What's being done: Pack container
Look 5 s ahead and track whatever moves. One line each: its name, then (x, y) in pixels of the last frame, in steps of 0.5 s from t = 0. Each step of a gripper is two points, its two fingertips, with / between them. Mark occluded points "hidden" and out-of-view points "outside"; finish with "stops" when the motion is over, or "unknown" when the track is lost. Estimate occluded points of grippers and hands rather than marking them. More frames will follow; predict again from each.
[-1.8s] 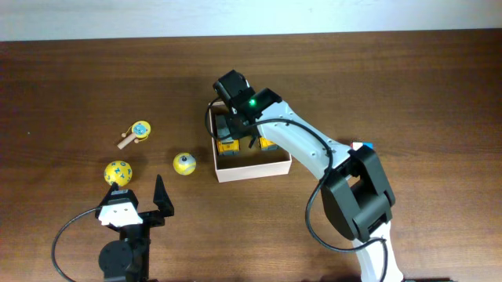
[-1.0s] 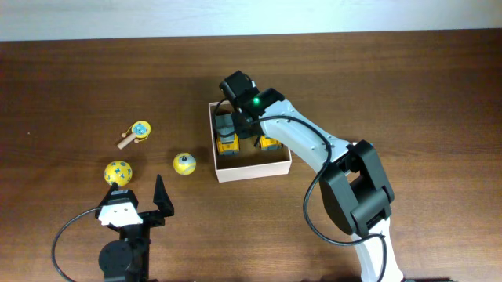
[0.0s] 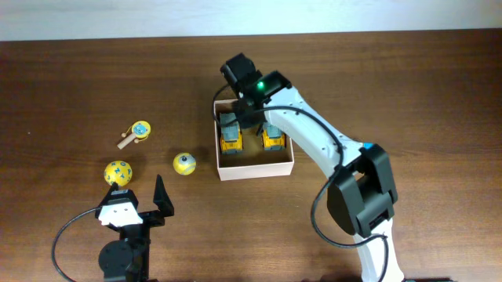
robot's right gripper: (255, 112)/(255, 112) (284, 91)/(310, 85) (350, 95)/(392, 95) (364, 107)/(408, 112) (341, 150)/(378, 154) (339, 155)/(373, 158) (346, 147)/(376, 150) (350, 149)/(378, 153) (350, 147)/(375, 151) (345, 152)/(369, 153) (350, 155)/(373, 157)

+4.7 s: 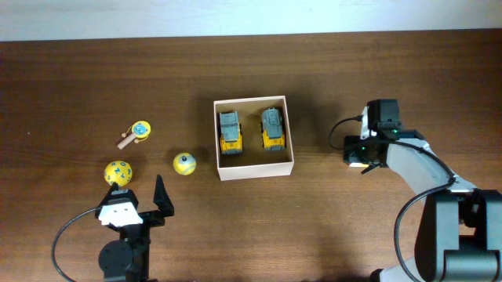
robot's right gripper: (348, 151)/(372, 153) (351, 156)/(372, 157) (353, 154)/(369, 155) (352, 147)/(368, 148) (346, 116)/(364, 117) (285, 110)/(302, 105) (253, 117)/(270, 112) (248, 126)/(265, 123) (245, 123)/(262, 121) (244, 126)/(260, 125) (240, 126)/(258, 124)

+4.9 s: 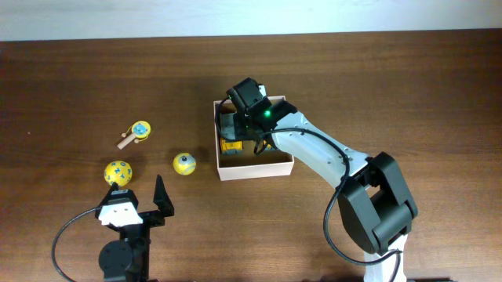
robot's right gripper: (241, 127)/(257, 125) (236, 125)/(262, 122) (241, 125)/(260, 122) (243, 122)/(260, 119) (250, 111)/(269, 107) (259, 130)/(259, 130) (252, 142)/(252, 142) (245, 150)/(245, 150) (246, 152)/(246, 152) (248, 146)/(248, 146) (251, 138)/(251, 138)

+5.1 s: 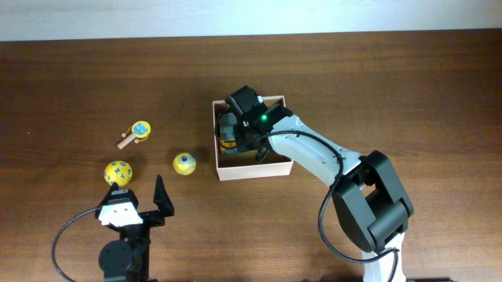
robot's left gripper: (118, 187)/(159, 178) (118, 187)/(159, 178) (118, 187)/(159, 178) (118, 187)/(159, 178) (118, 187)/(159, 178) (119, 182)/(160, 175) (107, 156)/(155, 155) (117, 149)/(159, 147) (138, 162)/(174, 157) (110, 181)/(148, 169) (105, 187)/(140, 173)
robot's right gripper: (251, 138)/(251, 138) (254, 142)/(254, 142) (258, 101)/(258, 101) (339, 82)/(359, 85) (346, 92)/(387, 100) stops

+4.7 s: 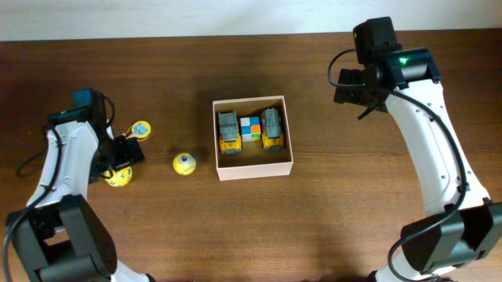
yellow ball with blue markings: (118, 173) (118, 173) (119, 172) (123, 168) (130, 154) (176, 146) (221, 138) (226, 143) (232, 151) (235, 159) (232, 160)
robot's left gripper: (103, 185)/(140, 171) (109, 193)/(144, 180) (116, 191)/(142, 181) (119, 189)/(141, 181) (116, 170)/(138, 161) (156, 140)/(178, 138) (220, 145)/(240, 152) (230, 147)/(248, 158) (220, 147)/(242, 161) (211, 144)/(236, 159) (173, 142)/(203, 144)

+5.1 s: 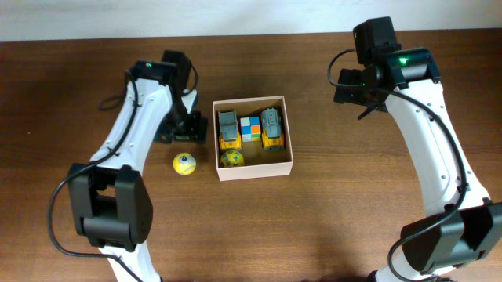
yellow ball with gray stripe: (184, 164) (184, 164) (184, 164) (185, 164) (185, 164) (184, 160) (195, 148) (221, 142) (229, 145) stops
robot's left gripper: (174, 149)/(204, 150) (176, 173)/(205, 172) (175, 170)/(203, 170) (178, 174)/(200, 174) (179, 172)/(199, 172) (179, 176)/(196, 176) (182, 141)/(201, 142) (222, 140)/(240, 147) (218, 138)/(243, 148) (215, 135)/(240, 145) (220, 139)/(244, 147)

